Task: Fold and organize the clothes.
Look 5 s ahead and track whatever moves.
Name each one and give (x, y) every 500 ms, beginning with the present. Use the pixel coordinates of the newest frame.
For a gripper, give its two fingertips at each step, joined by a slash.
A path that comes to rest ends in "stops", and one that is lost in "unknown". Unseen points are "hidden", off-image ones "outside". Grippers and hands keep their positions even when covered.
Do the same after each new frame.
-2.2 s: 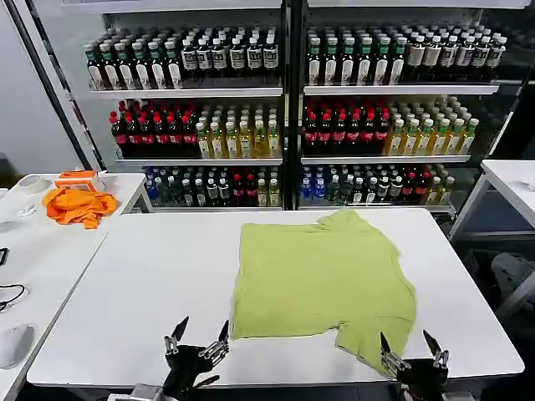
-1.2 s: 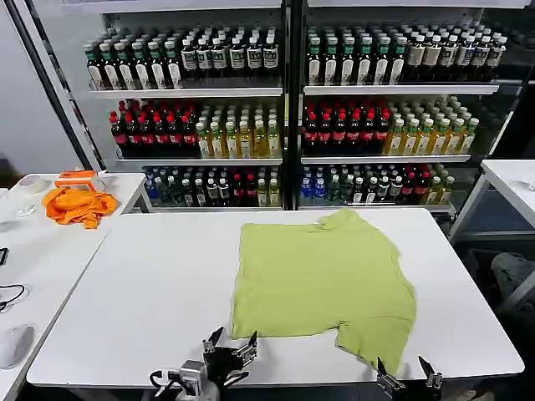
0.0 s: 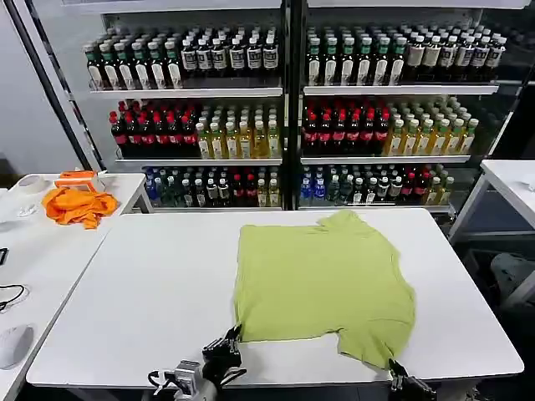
light green T-shirt: (323, 285) (316, 289) (307, 286) (305, 277) (304, 274) (304, 274) (304, 275) (305, 275) (307, 278) (299, 291) (293, 306)
robot's left gripper: (238, 329)/(239, 329) (221, 320)/(222, 320) (208, 307)/(208, 307) (211, 296)/(211, 296) (202, 289)/(228, 290) (201, 290)/(226, 290) (209, 299)/(235, 299) (222, 302)/(223, 302) (222, 307)/(222, 307) (209, 321)/(210, 321) (184, 343)/(214, 341)
robot's right gripper: (391, 359)/(391, 359) (394, 345)/(394, 345) (386, 320)/(386, 320) (374, 288)/(374, 288) (349, 289)/(378, 286) (358, 291)/(387, 288) (371, 307)/(401, 309) (386, 315)/(386, 315) (385, 319)/(385, 319) (380, 334)/(380, 334) (367, 344)/(398, 342)

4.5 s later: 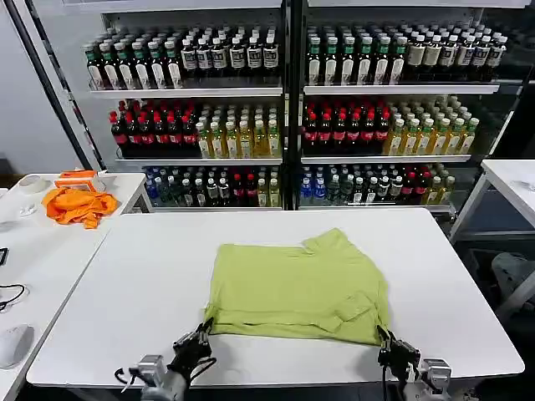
light green T-shirt: (299, 291) (293, 306) (292, 309) (292, 309) (292, 309) (291, 309) (289, 309) (288, 307) (287, 306) (287, 307) (288, 315)
robot's left gripper: (209, 321)/(210, 321) (184, 343)/(214, 341) (176, 326)/(207, 326) (187, 283)/(215, 283) (199, 260)/(224, 261) (213, 262)/(214, 262) (212, 266)/(213, 266) (213, 265)/(214, 265) (210, 254)/(210, 254) (205, 259)/(206, 259) (205, 279)/(206, 279)
robot's right gripper: (380, 334)/(380, 334) (367, 344)/(398, 342) (366, 314)/(397, 309) (344, 266)/(371, 264) (324, 249)/(348, 248) (324, 252)/(324, 252) (323, 252)/(323, 252) (325, 248)/(325, 248) (326, 239)/(326, 239) (337, 245)/(337, 245) (350, 270)/(350, 270)

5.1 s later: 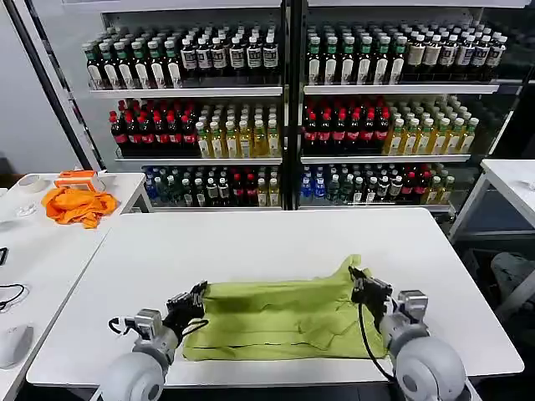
light green T-shirt: (288, 317) (286, 325) (284, 326) (283, 326) (283, 326) (283, 326) (279, 325) (246, 320) (221, 316) (239, 317) (245, 317)
robot's left gripper: (205, 283)/(206, 283) (208, 296)/(209, 296) (194, 298)/(221, 301) (185, 301)/(214, 300) (196, 314)/(214, 311) (204, 318)/(205, 318) (195, 313)/(196, 313) (153, 300)/(153, 299) (135, 273)/(136, 273) (194, 280)/(195, 280) (241, 287)/(242, 286)
robot's right gripper: (352, 275)/(352, 275) (354, 294)/(354, 294) (340, 304)/(368, 303) (349, 300)/(378, 299) (353, 304)/(382, 303) (352, 304)/(381, 303) (351, 302)/(381, 302) (351, 297)/(380, 297) stops

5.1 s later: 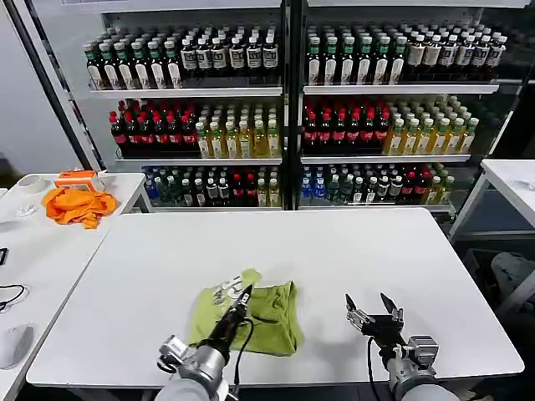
light green T-shirt: (246, 317) (249, 317) (249, 317) (249, 317) (249, 317) (253, 317) (228, 313) (183, 305) (144, 300) (156, 299) (201, 296)
robot's left gripper: (249, 288)/(249, 287) (265, 298)/(281, 286) (230, 298)/(250, 287) (192, 306)/(214, 295) (199, 311)/(220, 300) (219, 305)/(220, 305) (220, 298)/(221, 298) (174, 284)/(174, 283) (109, 257)/(109, 257) (179, 282)/(180, 282) (231, 280)/(248, 288)
robot's right gripper: (348, 296)/(377, 296) (348, 296)/(378, 295) (352, 291)/(382, 290) (357, 289)/(387, 289) (360, 286)/(390, 286) (360, 285)/(390, 286) (361, 284)/(391, 284) (355, 277)/(384, 278) (351, 271)/(380, 272) (356, 275)/(386, 276) (357, 277)/(387, 279)

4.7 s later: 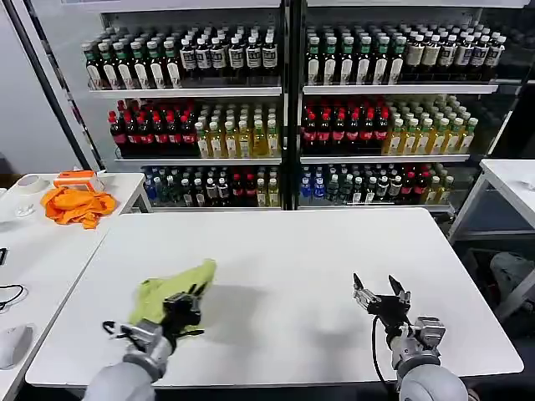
light green T-shirt: (171, 298) (221, 295) (235, 298) (237, 299) (235, 299) (244, 295) (254, 289) (277, 281) (283, 280) stops
robot's left gripper: (204, 282)/(205, 283) (247, 275)/(273, 287) (249, 257)/(276, 265) (199, 255)/(228, 256) (184, 263)/(213, 263) (179, 266)/(208, 265) (182, 266)/(211, 265) (187, 267)/(215, 266) (186, 267)/(215, 267) (170, 269)/(201, 271) (168, 272)/(200, 275)
robot's right gripper: (356, 276)/(386, 278) (356, 277)/(386, 278) (337, 276)/(365, 277) (284, 277)/(309, 277) (273, 281)/(273, 281) (275, 278)/(275, 278) (292, 267)/(292, 267) (311, 256)/(331, 257) (325, 248)/(350, 247) (354, 265)/(383, 262) (372, 280)/(403, 277)

